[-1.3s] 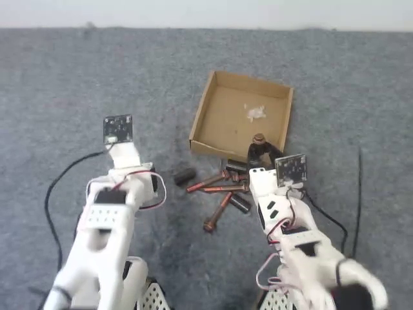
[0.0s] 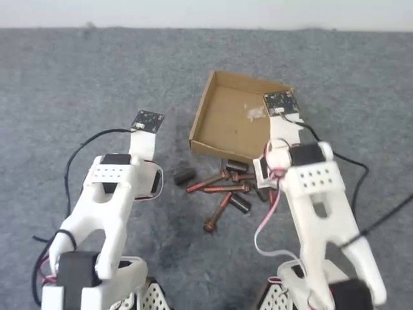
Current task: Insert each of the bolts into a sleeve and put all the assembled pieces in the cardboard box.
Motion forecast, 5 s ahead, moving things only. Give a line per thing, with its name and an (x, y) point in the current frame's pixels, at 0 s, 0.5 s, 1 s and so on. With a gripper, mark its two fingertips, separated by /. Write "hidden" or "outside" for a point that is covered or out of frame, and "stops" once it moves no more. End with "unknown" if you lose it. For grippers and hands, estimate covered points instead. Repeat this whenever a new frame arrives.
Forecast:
copper bolt: (272, 189) (275, 172) (279, 155) (280, 139) (274, 129) (275, 138) (276, 138) (276, 138) hidden (276, 138) (276, 138)
black sleeve: hidden hidden hidden (279, 132) (276, 122) (276, 131) (277, 131) hidden hidden hidden (277, 131)
right gripper: (266, 182)/(278, 181) (269, 166)/(281, 164) (272, 149)/(284, 147) (273, 133)/(286, 131) (269, 121)/(282, 123) (269, 124)/(285, 126) (270, 128)/(288, 129) (271, 153)/(288, 152) (260, 179)/(277, 176) (251, 188)/(267, 182) (252, 190)/(269, 184)

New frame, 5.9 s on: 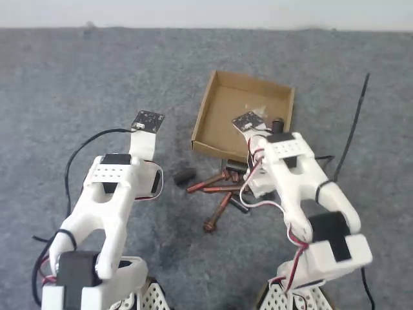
copper bolt: (208, 181) (208, 181) (208, 181) (208, 181) (208, 181) (208, 181) hidden hidden hidden (196, 186) (161, 160)
black sleeve: (262, 190) (263, 193) (263, 194) (292, 191) hidden hidden hidden hidden hidden hidden hidden
copper bolt: (226, 189) (226, 189) (226, 189) (226, 189) (226, 189) (226, 189) (226, 189) (226, 189) (228, 190) (232, 195) (232, 195)
left gripper: (134, 183)/(139, 184) (134, 183)/(139, 184) (134, 183)/(139, 184) (134, 183)/(139, 184) (145, 178)/(150, 180) (175, 168)/(183, 174) (200, 167)/(212, 177) (208, 171)/(219, 182) (210, 174)/(218, 182) (201, 169)/(207, 173) (158, 147)/(165, 147)
right gripper: (255, 193)/(270, 185) (257, 195)/(269, 188) (257, 196)/(268, 189) (286, 191)/(298, 188) (312, 190)/(324, 191) (318, 191)/(330, 193) stops

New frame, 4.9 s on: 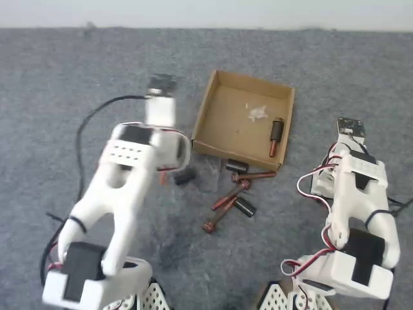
copper bolt: (164, 165) (152, 136) (154, 139) (156, 139) (156, 139) (156, 139) (156, 139) (156, 139) (156, 139) (156, 135) (166, 120)
black sleeve: hidden hidden (311, 189) hidden (300, 70) (277, 90) (249, 123) (226, 141) (221, 161) stops
left gripper: (161, 152)/(168, 152) (145, 127)/(152, 125) (147, 130)/(154, 127) (149, 129)/(156, 127) (149, 129)/(156, 127) (149, 129)/(156, 127) (149, 129)/(156, 127) (149, 129)/(156, 127) (149, 129)/(156, 127) (150, 125)/(157, 123) (160, 111)/(168, 109)
right gripper: (318, 190)/(330, 192) (316, 190)/(327, 192) (309, 165)/(321, 165) (310, 103)/(324, 103) (293, 72)/(307, 71) (270, 91)/(285, 90) (243, 125)/(256, 121) (220, 144)/(233, 139) (215, 163)/(228, 159) stops

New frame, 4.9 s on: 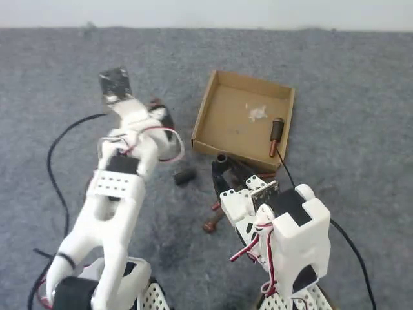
copper bolt: (159, 118) (194, 130) (208, 132) (203, 141) (202, 138) (209, 149) (209, 151) (203, 147) (211, 148) (212, 141) (214, 142)
left gripper: (153, 108)/(161, 107) (190, 120)/(198, 121) (203, 121)/(212, 123) (199, 132)/(208, 134) (197, 132)/(206, 134) (204, 145)/(213, 148) (204, 148)/(213, 151) (199, 145)/(207, 147) (206, 142)/(216, 145) (208, 134)/(216, 136) (209, 136)/(218, 138)

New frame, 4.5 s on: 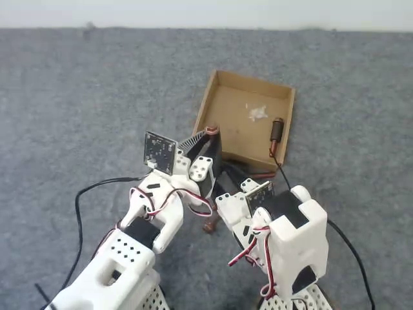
copper bolt: (212, 141) (214, 142) (215, 143) (217, 147) (216, 150) (217, 155) (219, 159) (219, 161) stops
left gripper: (208, 134)/(216, 136) (209, 136)/(218, 138) (211, 138)/(219, 139) (213, 141)/(221, 143) (212, 144)/(221, 147) (212, 149)/(221, 152) (213, 151)/(224, 156) (210, 149)/(228, 158) (207, 146)/(232, 160) (201, 144)/(232, 160) (183, 145)/(218, 155)

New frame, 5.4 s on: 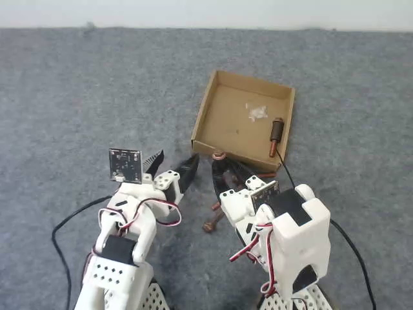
copper bolt: (219, 164) (219, 164) (227, 162) (234, 160) (241, 158) (261, 156) (281, 153) (281, 129) (281, 121) (268, 127) (261, 135)
black sleeve: (219, 162) (219, 162) (227, 160) (234, 158) (241, 156) (261, 151) (281, 147) (281, 123) hidden (267, 121) (261, 128)
left gripper: (163, 150)/(197, 154) (158, 157)/(163, 158) (158, 164)/(162, 165) (157, 171)/(162, 172) (157, 178)/(161, 179) stops
right gripper: (214, 164)/(226, 160) (214, 164)/(226, 160) (221, 162)/(234, 158) (228, 160)/(241, 156) (236, 158)/(248, 154) (255, 153)/(268, 150) (275, 148)/(288, 146) (275, 123)/(288, 122) (275, 114)/(288, 115) (264, 118)/(276, 121) (257, 122)/(275, 125)

